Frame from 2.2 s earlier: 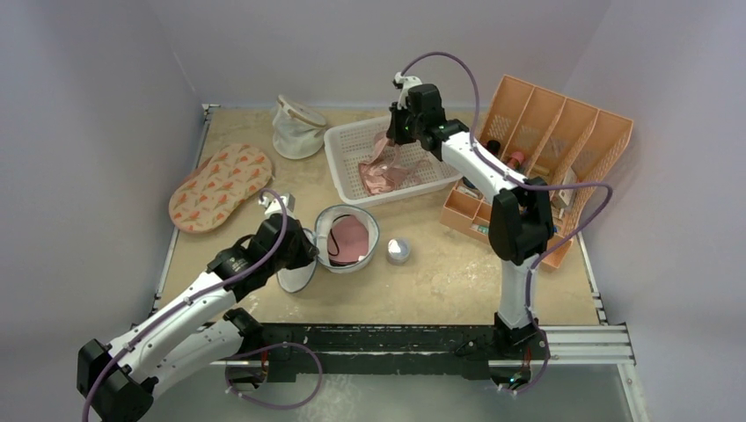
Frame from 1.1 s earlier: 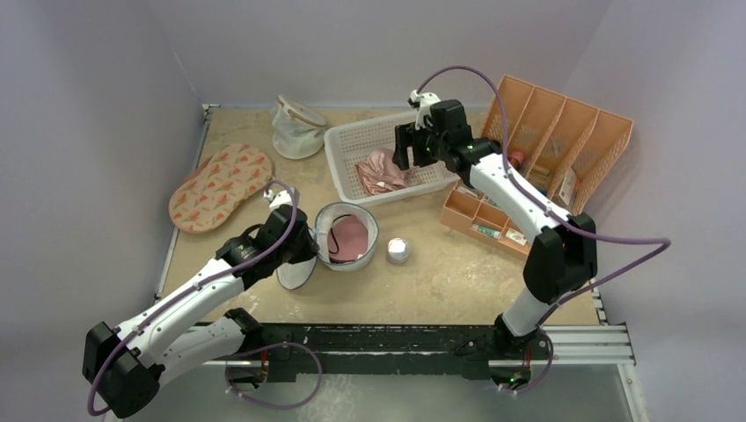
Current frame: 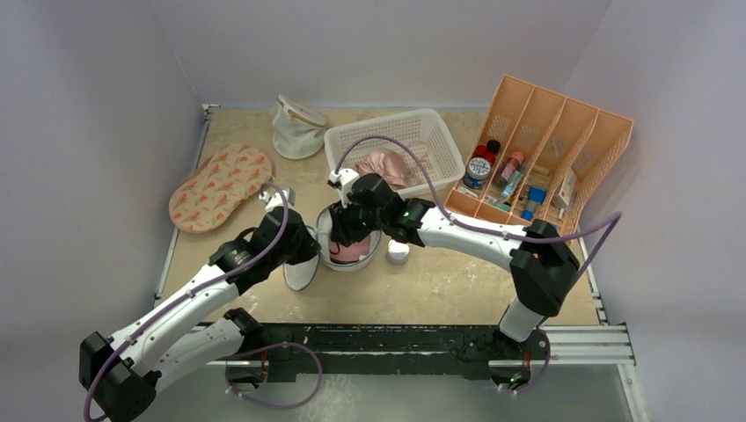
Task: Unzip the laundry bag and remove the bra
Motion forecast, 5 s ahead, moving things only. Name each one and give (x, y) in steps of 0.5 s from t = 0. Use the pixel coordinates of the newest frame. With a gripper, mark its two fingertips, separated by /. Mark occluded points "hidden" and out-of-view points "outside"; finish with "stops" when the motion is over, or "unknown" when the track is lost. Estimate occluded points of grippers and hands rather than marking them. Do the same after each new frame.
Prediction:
pink bra with black straps: (350, 241) (349, 241) (346, 242) (346, 244) (347, 244) (347, 244) (350, 246) (349, 248) (348, 244) (348, 230) (362, 189)
robot's right gripper: (332, 237)/(341, 230) (344, 232)/(355, 225) (333, 246)/(354, 234) (339, 241)/(345, 237) (338, 234)/(339, 233) (331, 243)/(338, 239) (329, 238)/(329, 238) (324, 225)/(324, 225) (329, 207)/(329, 207) (337, 172)/(337, 172) (353, 115)/(353, 115)

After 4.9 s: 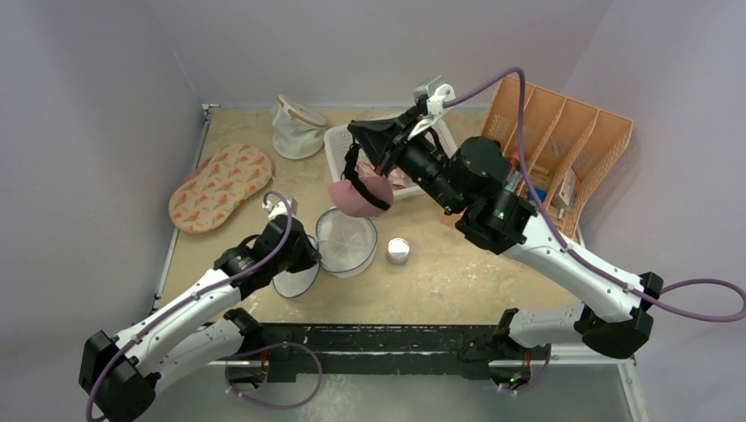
pink bra with black straps: (360, 191) (366, 164) (367, 150) (378, 169) stops
robot's left gripper: (319, 255)/(320, 255) (319, 255)/(320, 255) (320, 255)/(320, 255) (320, 255)/(320, 255) (320, 257)/(320, 256) (326, 262)/(327, 262) (335, 259)/(337, 258) (324, 246)/(347, 243) (311, 225)/(338, 218) (304, 222)/(330, 212) (305, 225)/(332, 216)
robot's right gripper: (350, 122)/(350, 122) (368, 83)/(368, 83) (357, 77)/(357, 77) (401, 121)/(401, 121) (424, 125)/(424, 125) (420, 138)/(420, 138) (413, 147)/(416, 147) (408, 138)/(436, 134) (390, 184)/(418, 173) (363, 239)/(387, 222) (370, 223)/(380, 219)

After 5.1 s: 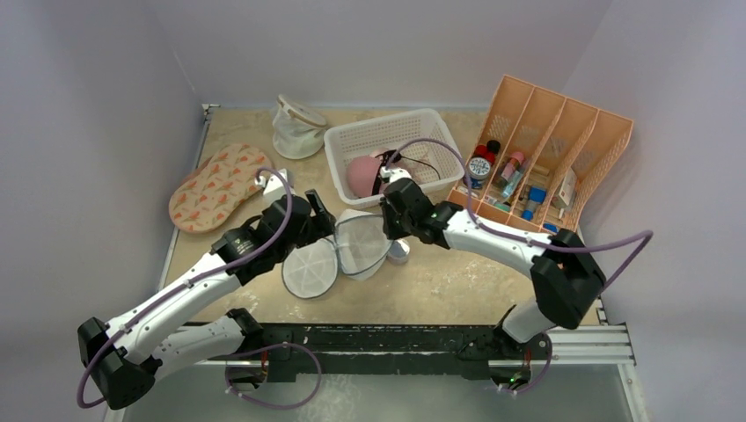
white mesh laundry bag: (339, 254) (351, 241) (349, 242) (347, 242) (347, 240) (341, 236) (329, 235) (331, 238) (337, 241) stops
small jar with silver lid: (397, 251) (412, 255) stops
robot's left gripper: (307, 228)/(333, 218) (300, 247)/(326, 234) (288, 278)/(307, 256) (302, 275)/(306, 261) (302, 270)/(303, 265) (286, 236)/(286, 236) (268, 217)/(269, 216) (310, 215)/(311, 215) (323, 218)/(324, 219) (324, 219)/(325, 220) (321, 213)/(336, 221)
robot's right gripper: (385, 228)/(388, 227) (393, 234)/(400, 234) (380, 224)/(408, 219) (383, 222)/(411, 216) (385, 219)/(413, 214) (384, 220)/(413, 215) (381, 220)/(409, 214) (364, 201)/(388, 198) (331, 189)/(351, 193) (325, 201)/(332, 203) (335, 218)/(335, 218)

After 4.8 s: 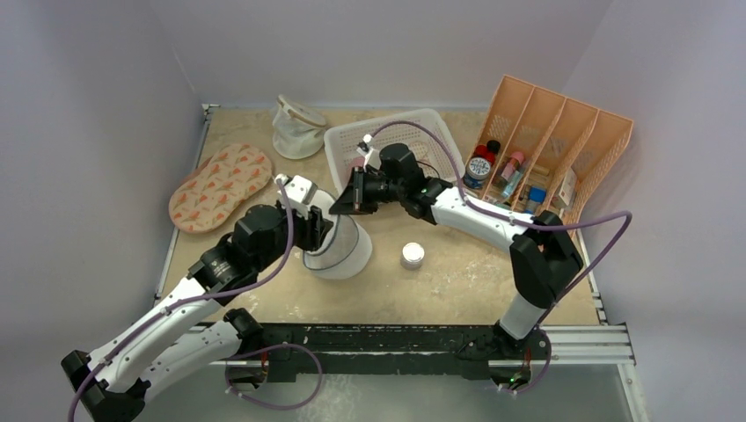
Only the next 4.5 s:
white mesh laundry bag: (336, 240) (337, 246) (338, 253) stops
robot's left gripper: (319, 215)/(332, 222) (318, 214)/(337, 218) (319, 211)/(339, 211) (319, 211)/(339, 210) (315, 210)/(338, 207) (307, 210)/(332, 206) (276, 198)/(310, 188) (227, 137)/(261, 124) (196, 116)/(243, 113) (197, 122)/(243, 119)
robot's right gripper: (331, 211)/(331, 211) (344, 229)/(344, 229) (355, 242)/(356, 242) (353, 245)/(355, 245) (352, 239)/(361, 237) (354, 233)/(367, 229) (404, 193)/(425, 191) (497, 151)/(534, 154) (561, 159)/(618, 160) (555, 154)/(610, 156)

